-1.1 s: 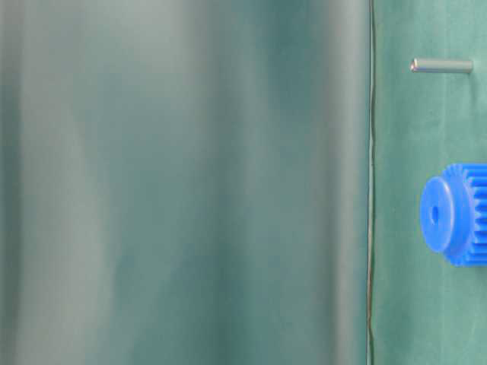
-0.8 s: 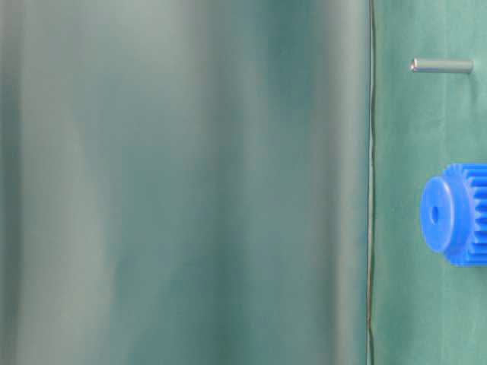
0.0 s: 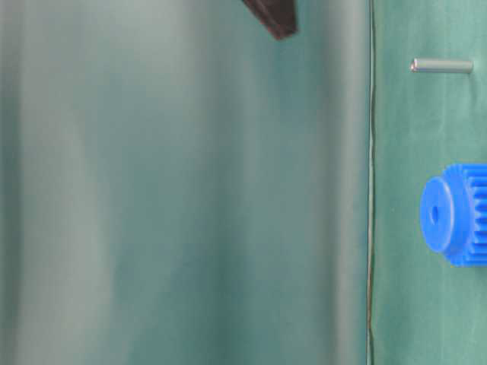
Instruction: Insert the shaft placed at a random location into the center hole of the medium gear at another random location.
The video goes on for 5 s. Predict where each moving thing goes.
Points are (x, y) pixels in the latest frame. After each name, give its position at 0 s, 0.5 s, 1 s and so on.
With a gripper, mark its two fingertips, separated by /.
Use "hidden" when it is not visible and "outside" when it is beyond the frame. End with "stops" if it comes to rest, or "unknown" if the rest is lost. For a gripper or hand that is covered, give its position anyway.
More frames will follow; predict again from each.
silver metal shaft: (442, 66) (442, 66) (442, 66) (440, 66) (438, 65) (412, 67) (378, 70) (363, 113) (360, 186) (361, 215) (385, 217)
black robot gripper: (291, 33)/(280, 37) (378, 66)/(359, 63) (416, 75)/(394, 70) (418, 78)/(402, 74) (418, 80)/(408, 78) (392, 83)/(385, 81) (358, 86)/(351, 84) (342, 128)/(336, 126) (338, 202)/(332, 199) (338, 233)/(333, 229) (362, 235)/(356, 231)

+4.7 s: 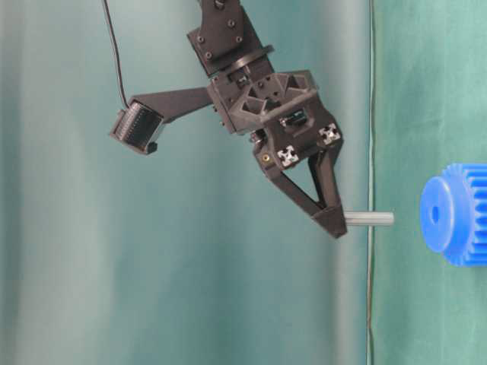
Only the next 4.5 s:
silver metal shaft: (364, 218) (404, 216) (405, 217) (396, 218) (387, 219) (414, 217) (440, 217) (451, 217) (454, 217) hidden
black robot gripper: (341, 236)/(335, 232) (381, 234)/(375, 230) (382, 236)/(376, 232) (373, 236)/(367, 233) (363, 237)/(357, 233) (391, 236)/(385, 232) (418, 236)/(412, 233) (427, 236)/(421, 233) (432, 237)/(423, 232) (435, 238)/(421, 230)

